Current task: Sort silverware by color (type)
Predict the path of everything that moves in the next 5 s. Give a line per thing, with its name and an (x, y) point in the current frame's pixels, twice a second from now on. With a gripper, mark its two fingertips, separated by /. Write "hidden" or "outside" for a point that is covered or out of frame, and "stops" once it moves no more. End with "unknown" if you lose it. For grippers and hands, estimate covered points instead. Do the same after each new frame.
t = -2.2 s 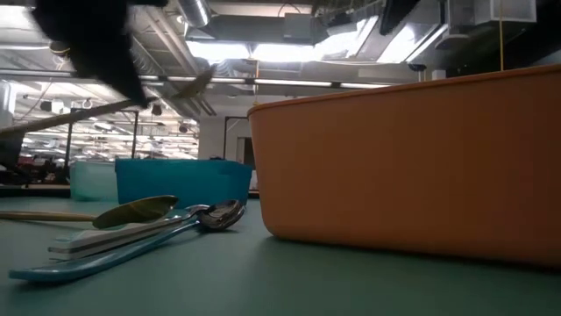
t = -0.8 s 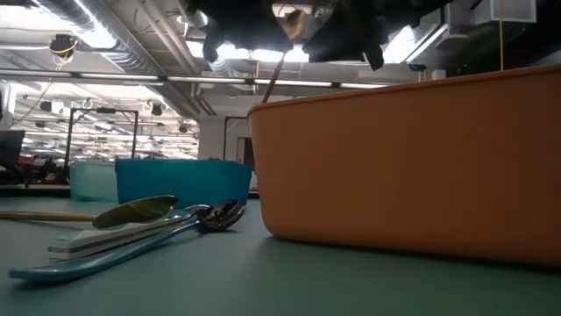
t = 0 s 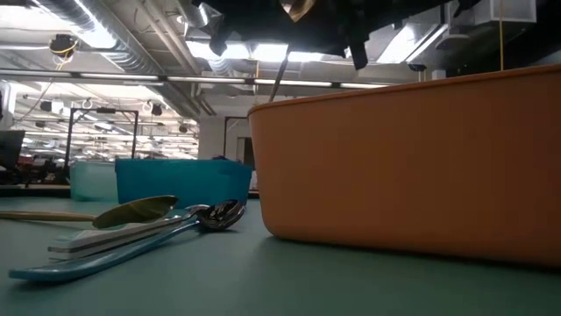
gold spoon: (288, 48) (290, 48) (294, 47) (294, 47) (309, 32) (329, 11) hidden (431, 36) (433, 68) hidden hidden
robot's left gripper: (296, 35)/(296, 34) (301, 31)/(302, 30) (301, 31)/(301, 31) (299, 33)/(304, 28) (295, 37)/(303, 27) (266, 78)/(272, 74) (241, 101)/(246, 100) (237, 105)/(241, 105) stops
robot's right gripper: (283, 31)/(289, 40) (282, 29)/(286, 37) (284, 34)/(285, 35) (284, 35)/(284, 35) (295, 42)/(295, 42) (358, 32)/(358, 32) outside (468, 43)/(468, 43) (448, 65)/(448, 67) (461, 98)/(462, 100) (438, 104)/(439, 107)

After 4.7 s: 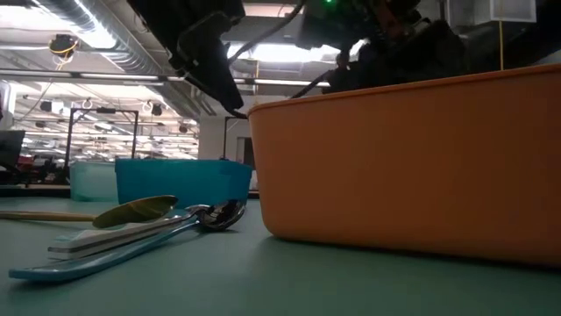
robot's left gripper: (236, 106)/(240, 106) (236, 106)/(240, 106) (236, 106)/(240, 106) (235, 108)/(239, 107) (221, 116)/(221, 113) (191, 116)/(185, 114) (161, 113)/(151, 109) (109, 116)/(88, 107) (81, 149)/(55, 143) (79, 192)/(52, 190) (70, 221)/(42, 223)
robot's right gripper: (457, 105)/(458, 107) (436, 106)/(437, 108) (429, 93)/(443, 119) (425, 103)/(436, 129) (426, 101)/(430, 121) (409, 60)/(411, 82) (408, 55)/(408, 74) (397, 69)/(396, 83) (387, 79)/(385, 89) (380, 82)/(380, 91) (377, 83)/(377, 91)

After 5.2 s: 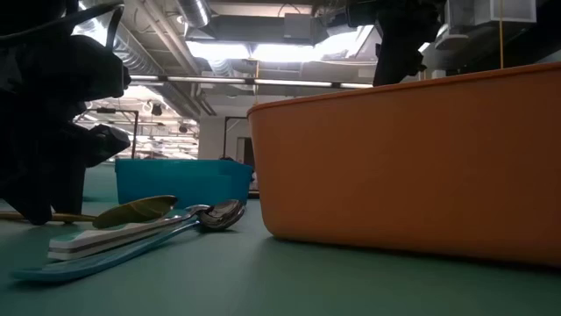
gold spoon: (95, 216) (98, 216) (105, 210) (141, 179) (193, 139) (221, 112) (249, 84) (261, 52) (266, 37) (267, 32) (268, 28)
robot's left gripper: (68, 223)/(41, 225) (62, 224)/(59, 224) (77, 215)/(74, 216) (138, 179)/(137, 179) (200, 136)/(201, 136) (228, 112)/(229, 112) (250, 85)/(251, 85) (260, 54)/(262, 53) (270, 29)/(271, 28) (271, 21)/(272, 20) (269, 20)/(270, 19)
robot's right gripper: (374, 81)/(374, 90) (373, 81)/(373, 90) (373, 81)/(373, 90) (362, 74)/(362, 83) (339, 63)/(341, 73) (313, 52)/(318, 61) (288, 22)/(293, 32) (287, 21)/(294, 29) outside/(284, 7) outside/(282, 1) outside/(282, 1)

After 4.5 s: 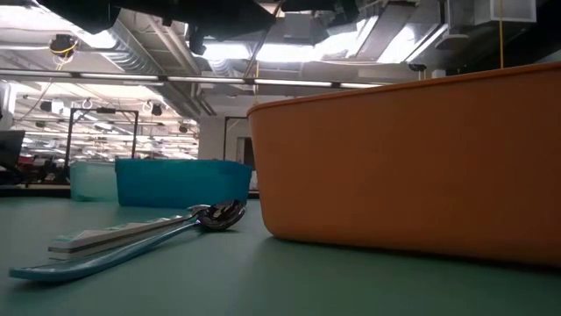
gold spoon: (267, 32) (268, 28) (269, 25) (271, 25) (273, 25) (276, 25) (288, 32) (364, 26) (411, 19) (422, 34) (414, 52)
robot's left gripper: (271, 21)/(272, 20) (269, 20)/(270, 19) (275, 8)/(276, 7) (277, 4)/(278, 2) (277, 5)/(278, 3) (277, 6)/(279, 4) (275, 20)/(280, 13) (275, 39)/(280, 34) (274, 47)/(280, 43) (274, 48)/(280, 44) (273, 52)/(279, 48)
robot's right gripper: outside/(282, 1) outside/(282, 1) outside/(282, 1) outside outside outside outside (346, 15)/(346, 15) (401, 2)/(401, 2) (431, 49)/(431, 49) (406, 48)/(406, 48)

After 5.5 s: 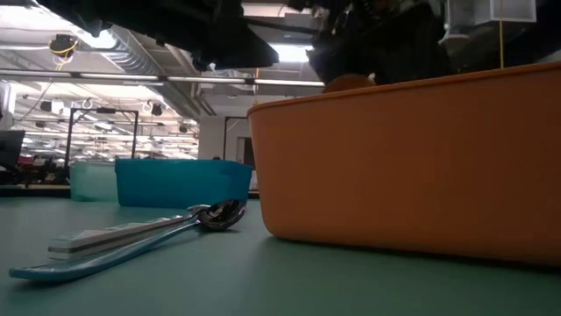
gold spoon: (412, 91) (405, 107) hidden hidden hidden hidden hidden hidden hidden hidden hidden
robot's left gripper: (272, 61)/(277, 58) (271, 63)/(277, 60) (271, 63)/(277, 60) (271, 63)/(277, 60) (271, 63)/(277, 60) (271, 64)/(277, 60) (264, 81)/(270, 74) (268, 73)/(273, 63) (258, 63)/(266, 50) (216, 95)/(227, 77) (152, 162)/(170, 146)
robot's right gripper: (413, 95)/(413, 96) (402, 110)/(403, 111) (401, 109)/(403, 112) (397, 101)/(407, 120) (421, 93)/(430, 111) (436, 59)/(437, 80) (414, 104)/(412, 112) (401, 110)/(400, 114) (391, 117)/(388, 119) (378, 117)/(376, 117) (364, 114)/(362, 115)

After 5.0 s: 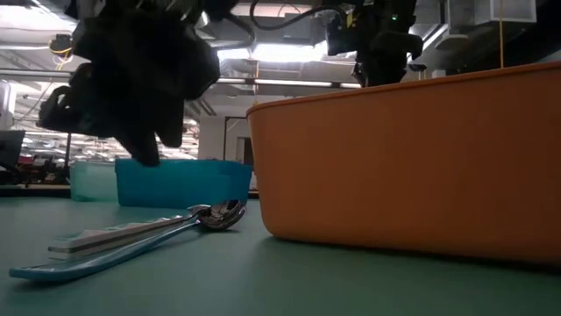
silver spoon with white patterned handle: (130, 233) (130, 233) (130, 233) (130, 233) (121, 231) (113, 229) (127, 190) (162, 135) (189, 115) (194, 121) (197, 124)
robot's left gripper: (152, 162)/(170, 146) (151, 202)/(172, 191) (169, 203)/(189, 192) (153, 239)/(175, 230) (146, 244)/(157, 240) (144, 240)/(146, 240) (149, 192)/(151, 192) (180, 128)/(181, 128) (201, 112)/(201, 112) (205, 117)/(205, 117) (208, 121)/(208, 120)
robot's right gripper: (364, 114)/(362, 115) (357, 112)/(354, 113) (357, 112)/(355, 113) (356, 112)/(354, 113) (354, 111)/(351, 112) (352, 111)/(350, 112) (349, 110)/(347, 111) (346, 109)/(344, 110) (345, 108)/(343, 109) (345, 109)/(343, 109) (337, 105)/(335, 106)

